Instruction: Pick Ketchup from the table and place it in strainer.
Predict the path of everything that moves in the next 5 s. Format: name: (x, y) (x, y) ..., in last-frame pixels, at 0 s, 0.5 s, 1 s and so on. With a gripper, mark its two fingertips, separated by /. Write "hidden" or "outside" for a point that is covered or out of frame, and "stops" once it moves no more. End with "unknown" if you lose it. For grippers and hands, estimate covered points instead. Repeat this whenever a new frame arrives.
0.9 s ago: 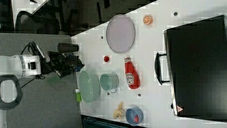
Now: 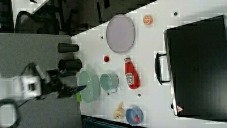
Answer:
red ketchup bottle: (132, 74) (132, 74) (132, 74) (132, 73) (132, 73) (124, 73) (112, 73) (100, 78) (88, 83) (79, 86) (88, 86)
black robot gripper: (86, 86)/(67, 72) (112, 83)/(102, 76) (128, 77)/(123, 77) (131, 71)/(121, 73) (137, 75)/(126, 75) (131, 76)/(120, 75) (120, 75)/(109, 75) (107, 80)/(97, 80) (94, 85)/(84, 85) (85, 88)/(76, 89) (91, 89)/(83, 89)

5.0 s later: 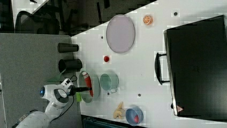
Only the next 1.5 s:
black robot gripper: (92, 89)/(83, 89) (83, 87)/(76, 85) (81, 83)/(72, 78) (87, 78)/(72, 66)

